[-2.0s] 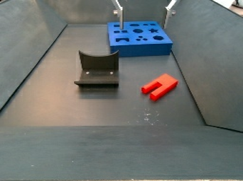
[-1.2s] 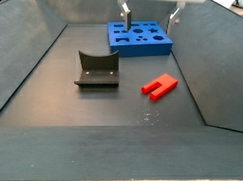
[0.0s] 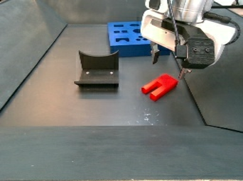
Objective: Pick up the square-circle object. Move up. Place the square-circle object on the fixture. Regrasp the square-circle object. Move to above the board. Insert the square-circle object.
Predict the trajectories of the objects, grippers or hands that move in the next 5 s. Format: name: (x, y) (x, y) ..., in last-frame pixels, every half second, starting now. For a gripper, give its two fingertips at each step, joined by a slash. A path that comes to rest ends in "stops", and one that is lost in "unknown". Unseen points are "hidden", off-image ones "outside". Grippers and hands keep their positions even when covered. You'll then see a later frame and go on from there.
red square-circle object: (161, 86) (161, 86) (161, 87) (162, 88) (164, 87) (163, 84) (164, 76) (167, 65) (171, 49) (177, 29) (170, 26)
gripper: (155, 64)/(179, 77) (156, 71)/(180, 84) (157, 77)/(180, 91) (163, 82)/(174, 88) (164, 81)/(174, 86) (164, 78)/(174, 84) (165, 69)/(176, 75) (167, 60)/(179, 66) (172, 45)/(184, 50) (177, 25)/(192, 30) (166, 23)/(182, 27)

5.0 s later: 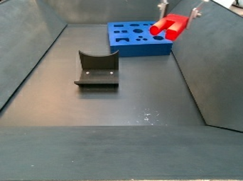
red square-circle object: (170, 26) (160, 26) (144, 26) (129, 25) (117, 29) (105, 33) (99, 46) (98, 61) (98, 64) stops
gripper: (166, 23)/(182, 27) (150, 23)/(166, 25) (136, 23)/(151, 25) (119, 20)/(134, 22) (104, 17)/(118, 19) (90, 16)/(104, 17) (91, 36)/(105, 36) (92, 56)/(104, 56) (92, 56)/(104, 56) (82, 47)/(110, 46) (78, 25)/(109, 24)

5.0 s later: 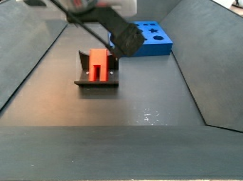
gripper: (78, 25)/(109, 24) (80, 5)/(111, 2) (80, 6)/(111, 3) (80, 8)/(111, 5) (80, 8)/(113, 5) (80, 6)/(114, 5) (80, 5)/(114, 3) (80, 8)/(114, 6) (84, 33)/(116, 31) (86, 51)/(115, 50) (86, 62)/(113, 60)

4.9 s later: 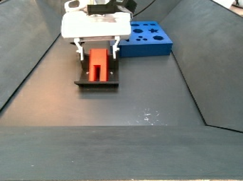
red square-circle object: (98, 64) (96, 61) (87, 48) (75, 28) (61, 8) hidden hidden hidden hidden hidden (140, 0)
gripper: (86, 61)/(114, 60) (92, 62)/(108, 61) (83, 49)/(96, 48) (67, 25)/(82, 24) outside outside outside outside outside outside outside

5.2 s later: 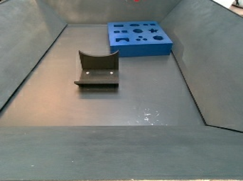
red square-circle object: (140, 0) (144, 0) (148, 3) (150, 8) (151, 10) (151, 11) (152, 12) (151, 12) (152, 12) (154, 12) (154, 11)
gripper: outside outside (144, 0)/outside (146, 6)/(154, 4) (147, 8)/(155, 6) (148, 9)/(156, 7) (148, 10)/(156, 8) (147, 10)/(155, 8) (147, 10)/(156, 8) (150, 10)/(158, 8) (150, 10)/(159, 8)

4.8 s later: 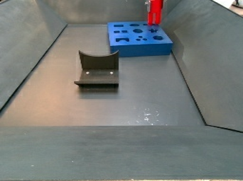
red square-circle object: (155, 12) (153, 9) (153, 9) (155, 10) (156, 11) (156, 11) (153, 10) (151, 10) stops
gripper: (151, 10)/(159, 8) (149, 7)/(157, 6) (149, 7)/(158, 6) (150, 9)/(158, 8) (151, 10)/(159, 9) (153, 8)/(161, 9) (149, 7)/(157, 7) (146, 7)/(154, 7) (147, 7)/(155, 7) (148, 6)/(156, 6) (146, 4)/(154, 4)

